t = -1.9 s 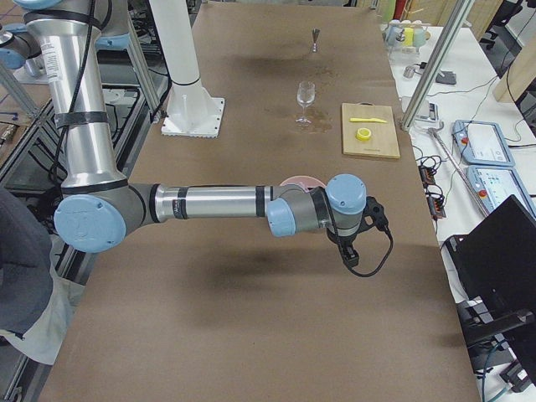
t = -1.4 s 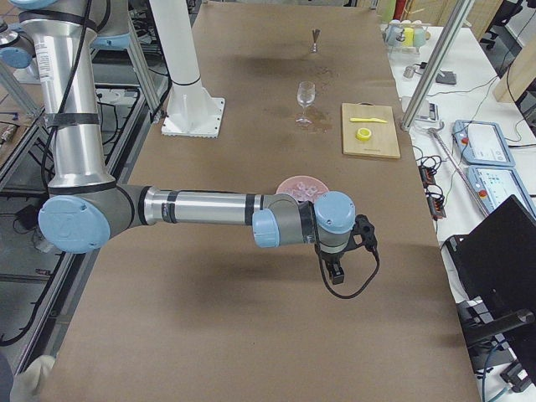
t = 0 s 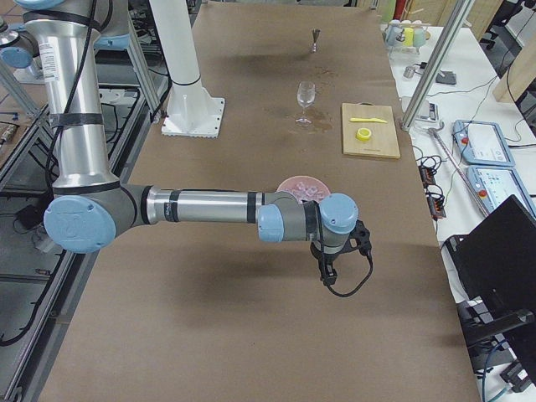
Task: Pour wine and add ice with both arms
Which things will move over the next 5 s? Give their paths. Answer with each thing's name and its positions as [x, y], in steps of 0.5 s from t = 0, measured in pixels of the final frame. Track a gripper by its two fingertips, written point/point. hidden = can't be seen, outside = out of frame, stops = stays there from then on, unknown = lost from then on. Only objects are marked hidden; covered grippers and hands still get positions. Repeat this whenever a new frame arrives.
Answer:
robot's left gripper: [299, 0]/[295, 4] [303, 10]/[298, 13] [311, 7]/[306, 11] [311, 12]/[306, 15] [312, 19]/[308, 25] [310, 25]/[306, 32] [311, 33]/[308, 41] [313, 37]/[311, 45] [315, 40]/[312, 49] [316, 42]/[313, 50] [316, 46]/[315, 48]

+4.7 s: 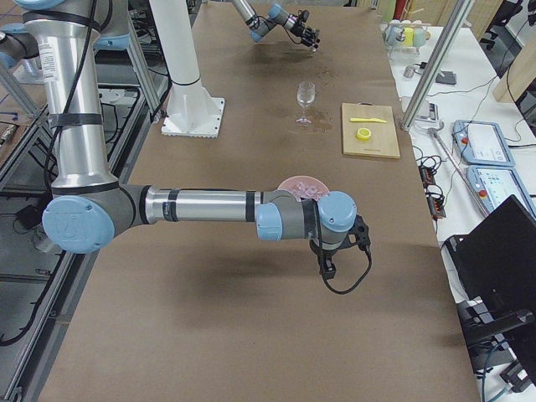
metal jigger: [315, 40] [316, 41] [316, 42] [314, 50] [311, 57] [310, 61] [308, 63] [307, 66] stops
robot's left gripper: [316, 43]/[314, 50] [316, 46]/[316, 48] [318, 47]/[317, 49] [323, 47]/[322, 49] [315, 61]/[313, 64] [314, 68]/[312, 72] [314, 69]/[311, 73] [314, 71]/[311, 75] [314, 72]/[310, 76] [313, 70]/[310, 73] [313, 69]/[310, 71]

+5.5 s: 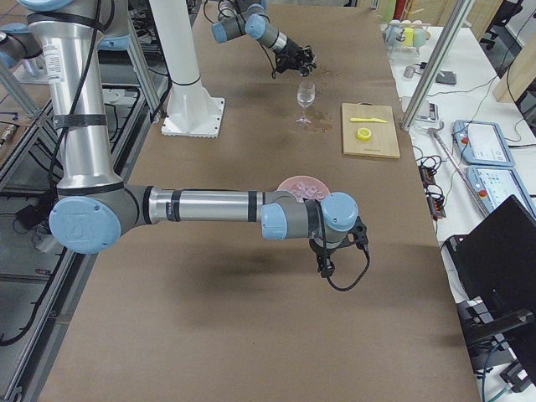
metal jigger: [307, 67] [309, 59] [312, 52] [316, 48] stops
robot's left gripper: [314, 68]/[310, 70] [314, 64]/[311, 68] [316, 59]/[314, 63] [321, 52]/[320, 54] [325, 48]/[324, 50] [322, 47]/[321, 49] [321, 48]/[320, 49] [322, 48]/[321, 51] [322, 44]/[317, 52] [317, 39]/[313, 47] [308, 29]/[303, 35]
robot's right gripper: [313, 242]/[321, 270] [314, 241]/[322, 268] [318, 230]/[327, 257] [321, 216]/[328, 242] [321, 212]/[327, 238] [320, 211]/[327, 236] [320, 210]/[327, 235] stops

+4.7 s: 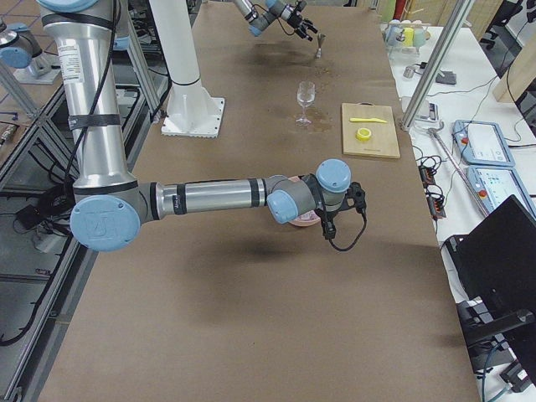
clear ice cube: hidden hidden [308, 204] [308, 204] [308, 204] [308, 204] [308, 204] [308, 204] [308, 204] [309, 198] [317, 164]
robot's left gripper: [314, 35]/[309, 42] [304, 27]/[298, 33] [295, 28]/[290, 32] [297, 16]/[294, 19] [300, 14]/[300, 16] stops
robot's right gripper: [320, 209]/[326, 234] [321, 203]/[327, 228] [321, 195]/[328, 220] [315, 173]/[321, 195] [304, 181]/[310, 201] [301, 185]/[307, 205] [305, 189]/[310, 207] [304, 193]/[308, 208] [303, 195]/[307, 208] [303, 196]/[305, 203] [312, 168]/[313, 174]

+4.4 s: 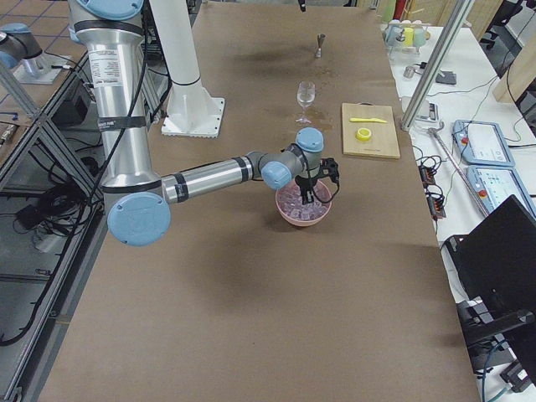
clear ice cube: [307, 203] [316, 169] [318, 134] [317, 97] [314, 76] [311, 79] [307, 82] [307, 86] [307, 90] [307, 95] [306, 99]
robot's right gripper: [303, 197]/[305, 204] [309, 176]/[311, 183] [320, 115]/[320, 121] [321, 76]/[319, 82] [316, 74]/[315, 80] [311, 78]/[310, 84] [309, 79]/[308, 84] [309, 78]/[307, 85] [312, 84]/[309, 92] [318, 127]/[317, 139] [312, 184]/[317, 208]

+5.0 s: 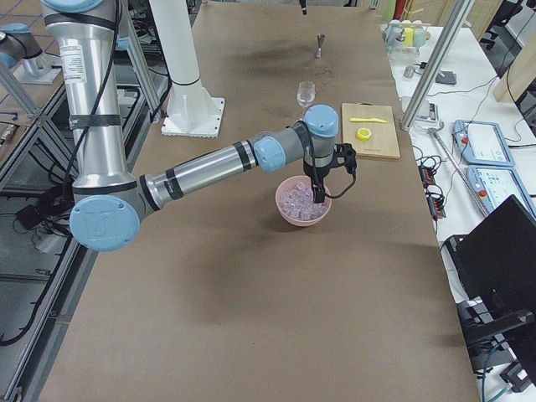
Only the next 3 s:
robot's left gripper: [301, 15]/[301, 18] [301, 14]/[299, 20] [301, 8]/[301, 14] [298, 3]/[297, 9] stops
robot's right gripper: [312, 181]/[317, 205] [311, 226]/[321, 252] [312, 233]/[323, 259] [313, 235]/[324, 261] [312, 236]/[322, 263] [309, 241]/[320, 268] [309, 243]/[319, 270]

